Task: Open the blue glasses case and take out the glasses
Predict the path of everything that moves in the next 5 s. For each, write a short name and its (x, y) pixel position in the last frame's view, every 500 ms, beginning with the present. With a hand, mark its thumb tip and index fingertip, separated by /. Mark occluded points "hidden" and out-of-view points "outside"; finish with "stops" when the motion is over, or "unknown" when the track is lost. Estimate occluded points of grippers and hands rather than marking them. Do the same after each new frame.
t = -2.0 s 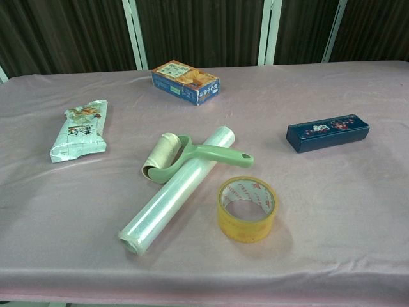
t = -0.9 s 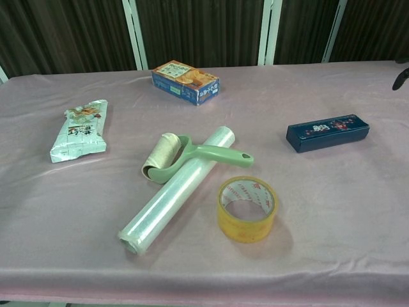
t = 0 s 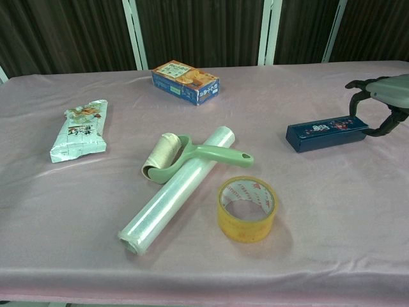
blue glasses case: (327, 134) (327, 134) (323, 132) (316, 128) (316, 129) (316, 129) (310, 134) (308, 155) (336, 182) (367, 184) (370, 174)
wire-framed glasses: hidden hidden hidden hidden hidden hidden hidden (323, 161) (342, 167) (357, 166) (355, 160)
five-fingered robot hand: (362, 131)/(353, 116) (362, 127)/(353, 120) (353, 118)/(346, 114) (330, 100)/(319, 86) (318, 116)/(301, 85) (327, 147)/(307, 123) (324, 166)/(301, 141) (359, 198)/(323, 165) (398, 214)/(379, 181) (408, 193)/(401, 163) (402, 162)/(379, 138)

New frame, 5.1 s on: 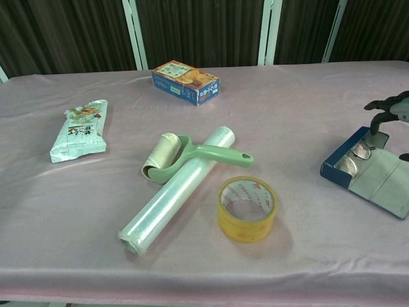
blue glasses case: (370, 173) (370, 173) (370, 173) (369, 172) (360, 166) (342, 155) (333, 154) (339, 143) (357, 129) stops
wire-framed glasses: (354, 159) (354, 159) (353, 159) (351, 158) (345, 149) (335, 140) (347, 160) (367, 179) stops
five-fingered robot hand: (400, 157)/(374, 134) (376, 148)/(357, 132) (357, 152)/(343, 140) (350, 150)/(341, 141) (344, 140)/(338, 134) (331, 126)/(326, 119) (325, 124)/(321, 116) (336, 115)/(331, 106) (353, 107)/(348, 98) (345, 122)/(327, 99) (375, 161)/(356, 144)

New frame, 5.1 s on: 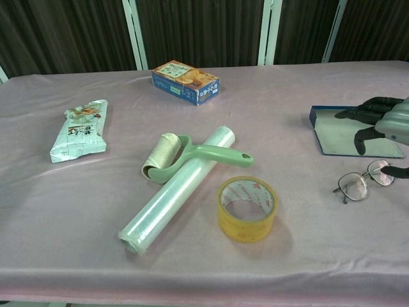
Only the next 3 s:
wire-framed glasses: (368, 181) (368, 181) (368, 181) (362, 177) (326, 161) (279, 165) (271, 167)
five-fingered robot hand: (382, 169)/(362, 153) (374, 180)/(359, 166) (371, 179)/(364, 172) (364, 173)/(361, 170) (328, 158)/(325, 155) (279, 162)/(275, 159) (297, 159)/(271, 124)

